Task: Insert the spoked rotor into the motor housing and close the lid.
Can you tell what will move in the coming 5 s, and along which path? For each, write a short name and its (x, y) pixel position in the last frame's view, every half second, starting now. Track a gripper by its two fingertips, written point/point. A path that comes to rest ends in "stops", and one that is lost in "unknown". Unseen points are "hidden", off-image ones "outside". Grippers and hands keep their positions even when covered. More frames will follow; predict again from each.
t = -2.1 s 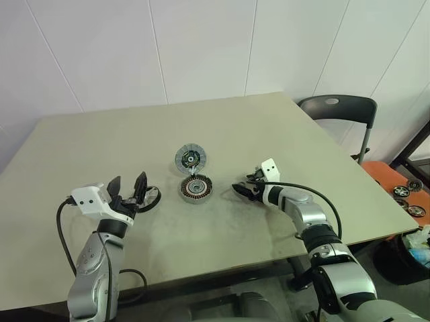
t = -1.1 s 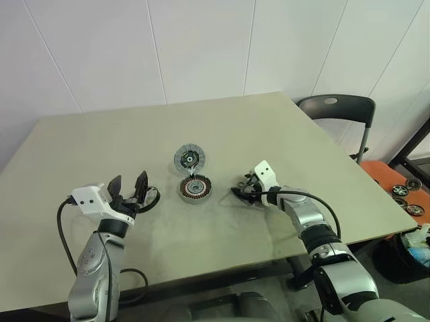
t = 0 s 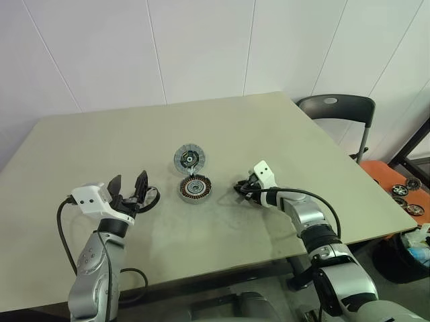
small metal bearing: (239, 186) (223, 183) (203, 179) (196, 179) (196, 180) (191, 181) (193, 183) (197, 184) stops
left gripper: (120, 174)/(145, 170) (124, 172)/(148, 169) (128, 169)/(153, 167) (131, 166)/(155, 164) (131, 165)/(155, 163) (132, 165)/(156, 163) (132, 166)/(157, 164) (133, 166)/(157, 164) (133, 166)/(157, 164) (136, 166)/(160, 164) (137, 166)/(160, 164)
right gripper: (234, 187)/(239, 182) (218, 184)/(222, 179) (199, 181)/(202, 175) (193, 182)/(195, 175) (193, 183)/(195, 176) (187, 184)/(189, 176) (189, 187)/(191, 178) (193, 187)/(196, 179) (191, 188)/(193, 179) (191, 188)/(195, 178) (189, 191)/(195, 175)

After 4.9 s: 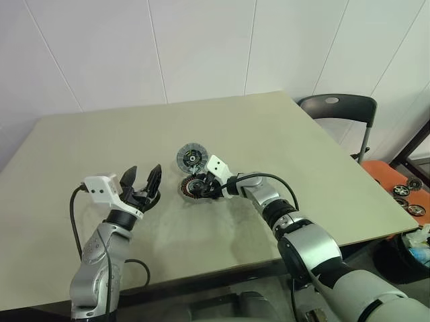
right gripper: (190, 193)/(197, 176) (183, 186)/(189, 173) (191, 177)/(193, 174) (191, 174)/(194, 172) (192, 175)/(194, 173) (195, 177)/(197, 174) (193, 177)/(196, 174) (192, 182)/(195, 179) (191, 187)/(193, 183) (185, 188)/(188, 184) (185, 180)/(188, 178)

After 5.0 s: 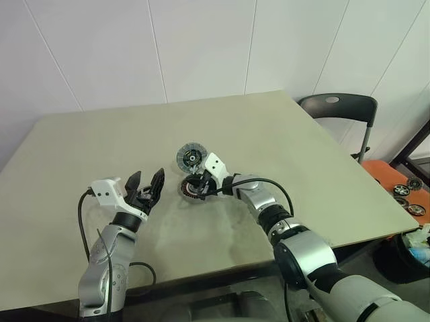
spoked rotor: (146, 199) (146, 199) (146, 199) (146, 199) (145, 199) (143, 200) (140, 200) (138, 201) stops
round grey motor lid: (192, 158) (192, 158) (192, 158) (191, 158) (191, 158) (190, 158) (187, 158) (185, 158) (181, 159) stops
left gripper: (140, 171)/(163, 168) (141, 171)/(163, 168) (141, 171)/(163, 168) (141, 171)/(164, 169) (143, 171)/(165, 172) (148, 175)/(167, 182) (150, 191)/(163, 206) (154, 201)/(166, 219) (162, 202)/(174, 219) (163, 204)/(176, 219) (149, 199)/(165, 212)
right gripper: (185, 180)/(188, 178) (187, 178)/(189, 176) (190, 183)/(192, 180) (190, 180)/(193, 177) (188, 176)/(190, 173) (183, 171)/(185, 168) (184, 176)/(187, 173) (185, 186)/(188, 184) (178, 186)/(181, 183) (179, 178)/(182, 176) (177, 178)/(179, 176)

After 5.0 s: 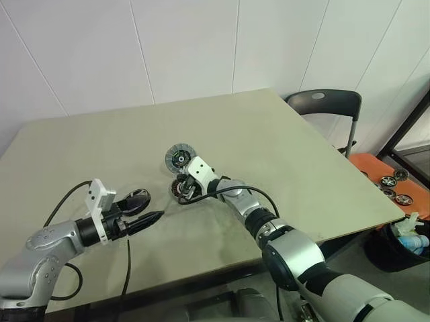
small metal bearing: hidden (186, 187) (187, 187) (188, 187) (189, 187) (191, 187) (192, 187) (191, 187) (193, 187) stops
spoked rotor: (136, 202) (134, 202) (136, 202) (136, 202) (137, 204) (140, 203) (142, 202) (142, 200) (148, 197) (154, 194) (157, 194)
round grey motor lid: (181, 159) (180, 159) (181, 159) (181, 159) (183, 159) (185, 159) (187, 159) (185, 160) (187, 159) stops
left gripper: (149, 199)/(165, 212) (129, 201)/(147, 213) (112, 233)/(130, 229) (136, 199)/(142, 198) (143, 215)/(147, 213) (142, 212)/(147, 208) (139, 208)/(143, 205) (137, 200)/(141, 197) (147, 196)/(152, 193) (158, 192)/(162, 189) (153, 193)/(158, 190)
right gripper: (177, 178)/(179, 176) (177, 177)/(179, 175) (184, 172)/(185, 169) (185, 173)/(187, 170) (196, 175)/(198, 172) (207, 197)/(208, 195) (204, 195)/(204, 192) stops

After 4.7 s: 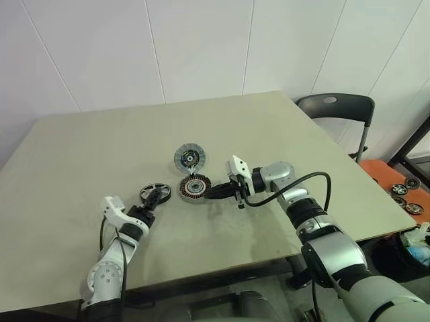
spoked rotor: (155, 194) (158, 195) (160, 194) (161, 191) (171, 186) (188, 179) (192, 181) (195, 182) stops
left gripper: (156, 191)/(160, 187) (152, 195)/(156, 191) (149, 196)/(154, 192) (149, 193)/(154, 190) (158, 188)/(162, 184) (176, 181)/(179, 177) (181, 181)/(184, 177) (184, 182)/(188, 178) (184, 181)/(188, 178) (181, 181)/(187, 181) (175, 183)/(182, 187)
right gripper: (203, 196)/(204, 193) (203, 196)/(204, 194) (203, 197)/(204, 194) (204, 196)/(205, 194) (208, 194)/(209, 191) (215, 194)/(215, 192) (216, 194)/(216, 192) (216, 195)/(217, 192) (216, 196)/(217, 193) (213, 194)/(214, 191) (205, 189)/(206, 187)

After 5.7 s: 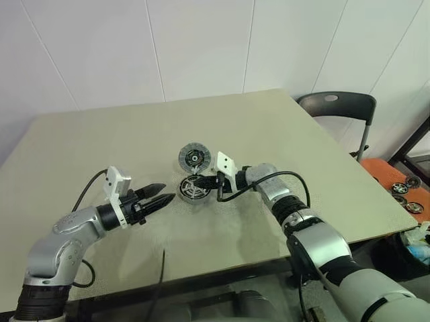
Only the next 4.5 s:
left gripper: (166, 185)/(175, 195) (163, 186)/(172, 197) (161, 190)/(169, 201) (162, 193)/(170, 204) (164, 197)/(173, 209) (166, 201)/(175, 214) (169, 205)/(178, 217) stops
right gripper: (193, 184)/(194, 181) (185, 179)/(187, 176) (183, 183)/(185, 180) (181, 177)/(182, 174) (191, 182)/(191, 179) (200, 187)/(200, 184) (202, 182)/(201, 180) (200, 180)/(199, 177) (194, 188)/(193, 185) (196, 188)/(195, 185)

